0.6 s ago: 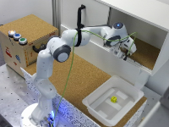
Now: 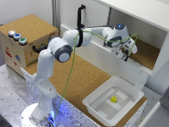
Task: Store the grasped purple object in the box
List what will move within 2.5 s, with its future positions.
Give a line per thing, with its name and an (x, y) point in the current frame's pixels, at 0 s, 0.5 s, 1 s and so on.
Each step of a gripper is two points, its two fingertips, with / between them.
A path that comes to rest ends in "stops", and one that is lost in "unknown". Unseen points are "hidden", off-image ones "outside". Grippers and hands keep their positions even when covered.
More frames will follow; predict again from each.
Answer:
gripper: (130, 52)/(126, 49) (130, 51)/(127, 50) (128, 53)/(125, 52) (127, 60)/(123, 58) (125, 69)/(121, 67) (122, 77)/(118, 75)

